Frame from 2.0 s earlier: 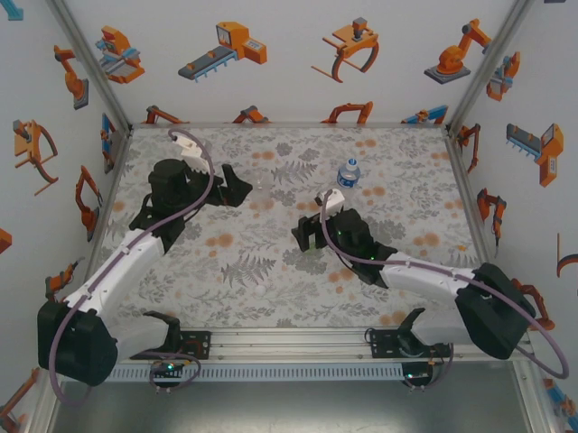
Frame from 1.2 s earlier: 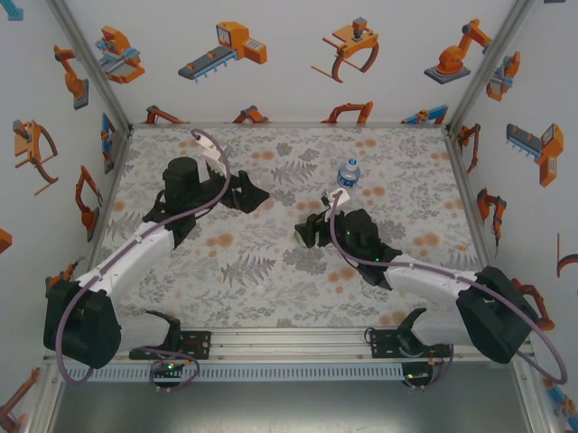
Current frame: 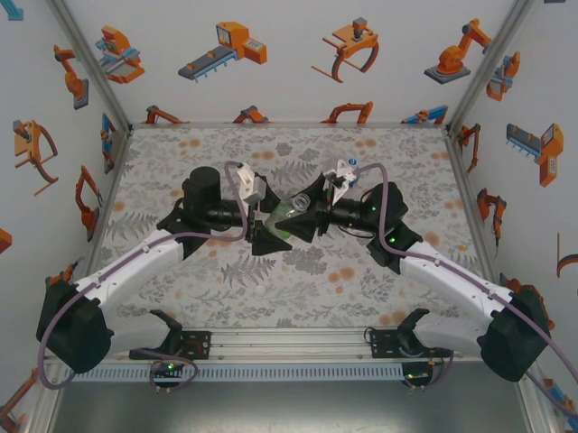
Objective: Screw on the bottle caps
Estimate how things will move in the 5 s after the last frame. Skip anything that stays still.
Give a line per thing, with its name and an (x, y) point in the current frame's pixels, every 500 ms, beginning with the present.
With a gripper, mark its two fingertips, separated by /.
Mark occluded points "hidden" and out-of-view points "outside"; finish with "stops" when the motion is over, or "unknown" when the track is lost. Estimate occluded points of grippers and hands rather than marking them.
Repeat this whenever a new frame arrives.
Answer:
green-label bottle: (286, 216) (287, 215) (275, 195) (255, 174) (259, 173) (278, 185) (290, 198) (290, 194) (248, 161) (247, 168) (243, 165)
robot's left gripper: (294, 206)/(291, 237) (296, 215)/(294, 233) (279, 195)/(282, 212) (245, 163)/(253, 171) (277, 194)/(284, 193) (289, 206)/(296, 203) (292, 207)/(299, 206) (286, 198)/(298, 201) (245, 165)/(258, 171) (243, 170)/(256, 178) (239, 168)/(252, 175)
robot's right gripper: (282, 209)/(285, 192) (282, 209)/(285, 191) (293, 205)/(304, 181) (306, 200)/(326, 186) (312, 210)/(331, 205) (311, 217)/(326, 221) (311, 228)/(321, 231) (339, 223)/(357, 230) (343, 228)/(360, 233) (343, 231)/(357, 233) (342, 231)/(355, 233)

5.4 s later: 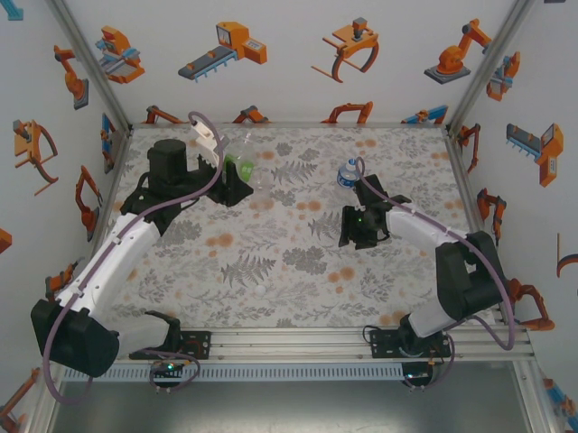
robot's right gripper: (342, 231)/(355, 234) (341, 232)/(355, 235) (341, 234)/(355, 236) (343, 237)/(353, 239) (331, 233)/(335, 234) (326, 235)/(330, 237) (333, 233)/(340, 237) (337, 233)/(351, 236) (321, 233)/(338, 230) (322, 237)/(335, 235) (322, 237)/(333, 235)

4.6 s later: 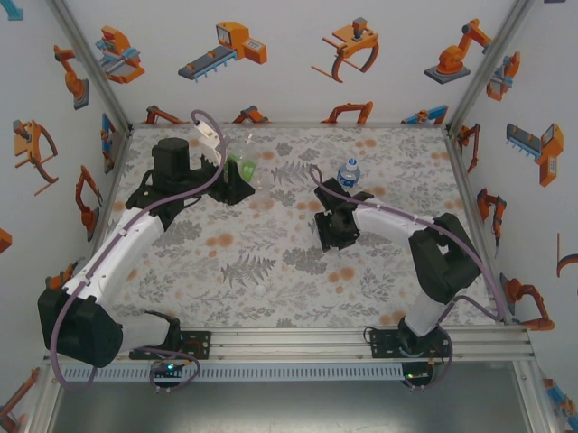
green-label bottle: (242, 163) (242, 163) (242, 163) (242, 163) (242, 164) (244, 165) (262, 196) (275, 228) (283, 240) stops
white bottle cap: (329, 249) (331, 249) (331, 249) (331, 249) (331, 249) hidden hidden (321, 218) (315, 233) (315, 236) (314, 238)
robot's left gripper: (242, 167)/(254, 174) (242, 167)/(254, 174) (242, 167)/(254, 174) (242, 167)/(254, 174) (242, 167)/(254, 174) (243, 168)/(254, 176) (263, 196)/(270, 212) (277, 224)/(278, 244) (284, 233)/(282, 253) stops
robot's right gripper: (322, 237)/(335, 235) (322, 237)/(333, 235) (322, 236)/(332, 235) (322, 236)/(332, 235) (322, 237)/(332, 235) (320, 222)/(330, 220) (316, 203)/(324, 197) (315, 215)/(320, 203) (313, 238)/(314, 224) (312, 243)/(312, 229) (312, 243)/(312, 229)

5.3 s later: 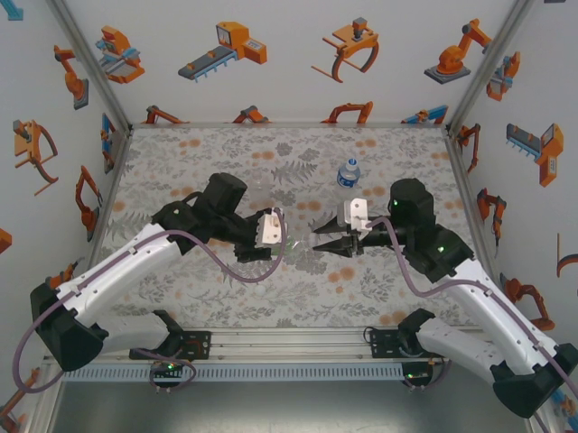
green-label bottle: (283, 244) (282, 244) (282, 244) (280, 235) (282, 235) (284, 235) (286, 235) (286, 237) (284, 236) (283, 234) (281, 230)
white bottle cap: (314, 240) (313, 240) (312, 240) (309, 230) (310, 230) (313, 228) (315, 228) (315, 234) (313, 234) (311, 230) (309, 224)
robot's left gripper: (284, 235)/(282, 256) (285, 236)/(282, 257) (284, 237)/(282, 257) (282, 225)/(281, 245) (283, 226)/(282, 245) (290, 225)/(289, 245) (290, 228)/(288, 248) (290, 229)/(288, 250) (289, 228)/(287, 248) (288, 226)/(286, 246) (284, 221)/(284, 241)
robot's right gripper: (312, 243)/(311, 229) (310, 244)/(310, 230) (309, 242)/(309, 228) (308, 214)/(314, 209) (315, 212)/(320, 219) (317, 195)/(331, 204) (319, 212)/(328, 195) (316, 244)/(317, 221) (310, 244)/(310, 225) (306, 231)/(309, 218) (314, 204)/(319, 208)

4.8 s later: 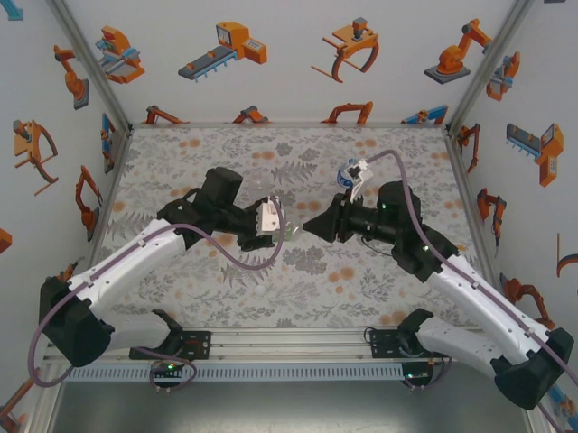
green-label bottle: (281, 231) (282, 228) (281, 229) (281, 231) (281, 232) (281, 233) (279, 229) (280, 224) (280, 219) (287, 211) (302, 198)
robot's left gripper: (285, 222)/(284, 242) (284, 219)/(284, 239) (287, 220)/(286, 240) (287, 223)/(285, 243) (286, 223)/(285, 244) (286, 224)/(284, 245) (284, 221)/(283, 241) (282, 210)/(284, 230) (281, 209)/(283, 229) (280, 210)/(282, 231) (275, 193)/(282, 230)
robot's right gripper: (308, 208)/(315, 205) (315, 200)/(322, 206) (315, 220)/(324, 200) (309, 235)/(311, 212) (305, 231)/(306, 213) (303, 230)/(305, 216) (304, 212)/(309, 204) (306, 197)/(317, 200) (306, 194)/(314, 201) (305, 195)/(311, 199) (308, 176)/(318, 177)

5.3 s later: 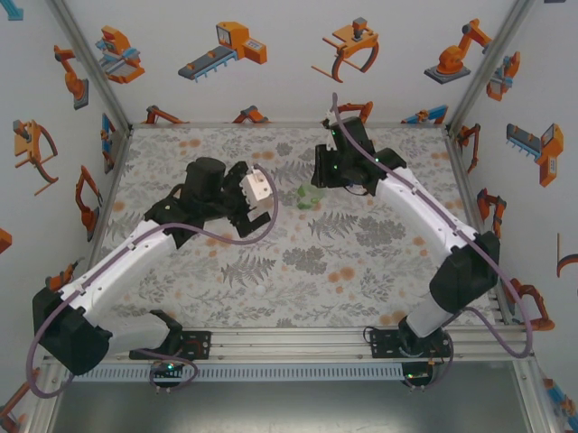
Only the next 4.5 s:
green-label bottle: (311, 190) (316, 187) (320, 184) (322, 183) hidden hidden hidden (322, 183) stops
clear unlabeled bottle: (261, 188) (261, 188) (261, 188) (261, 188) (261, 188) (261, 188) (260, 187) (265, 187) (275, 191) (284, 202)
robot's left gripper: (260, 180)/(275, 213) (220, 155)/(249, 171) (217, 148)/(245, 162) (213, 149)/(242, 159) (206, 169)/(236, 174) (209, 179)/(237, 187) (209, 177)/(238, 184) (219, 174)/(245, 185) (248, 172)/(263, 195) (272, 187)/(275, 216)
robot's right gripper: (314, 166)/(325, 165) (319, 154)/(329, 152) (316, 158)/(327, 155) (312, 153)/(327, 149) (274, 171)/(290, 162) (257, 177)/(270, 164) (249, 178)/(259, 167) (254, 177)/(262, 167) (268, 174)/(275, 159) (281, 189)/(282, 171)

